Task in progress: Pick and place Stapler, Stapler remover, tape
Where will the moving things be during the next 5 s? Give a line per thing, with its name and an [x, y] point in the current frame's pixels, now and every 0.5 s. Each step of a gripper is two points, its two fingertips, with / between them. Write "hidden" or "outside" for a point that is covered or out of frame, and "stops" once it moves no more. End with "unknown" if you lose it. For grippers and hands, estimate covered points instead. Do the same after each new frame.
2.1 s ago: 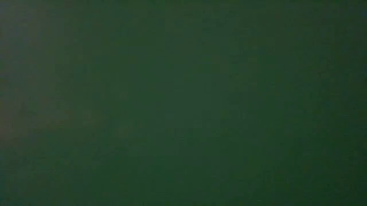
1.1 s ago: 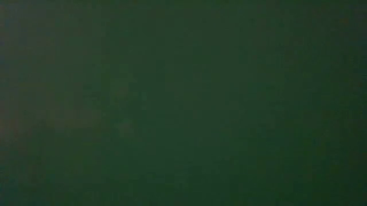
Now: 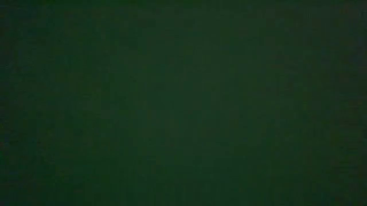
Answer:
light teal plastic basket: [183, 103] [183, 103] [183, 103] [183, 103] [183, 103] [183, 103] [183, 103] [183, 103] [166, 101] [76, 92] [49, 86]
right gripper: outside outside outside outside outside outside outside outside outside [132, 41]/[130, 34] [117, 33]/[114, 26]

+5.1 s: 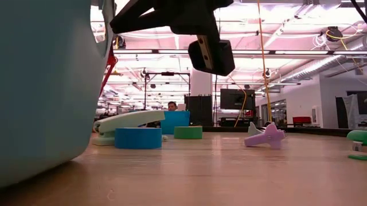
light teal plastic basket: [47, 85] [42, 83] [41, 82] [41, 82] [32, 79] [9, 70] [9, 70] [9, 70] [4, 54] [2, 40] [1, 38]
right gripper: [114, 31]/[111, 24] [105, 21]/[103, 14] [114, 22]/[111, 16] [125, 11]/[122, 6] outside outside outside outside outside outside outside

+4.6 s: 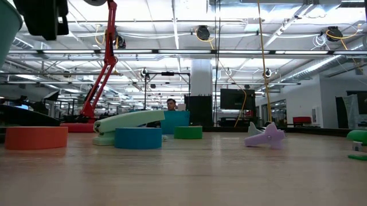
light teal plastic basket: [1, 38] [1, 38] [1, 38] [10, 62] [11, 66] stops
right gripper: outside outside outside outside outside outside outside [228, 59]/[234, 62] [240, 71]/[247, 75] [252, 83]/[260, 88] [260, 101]/[269, 106]

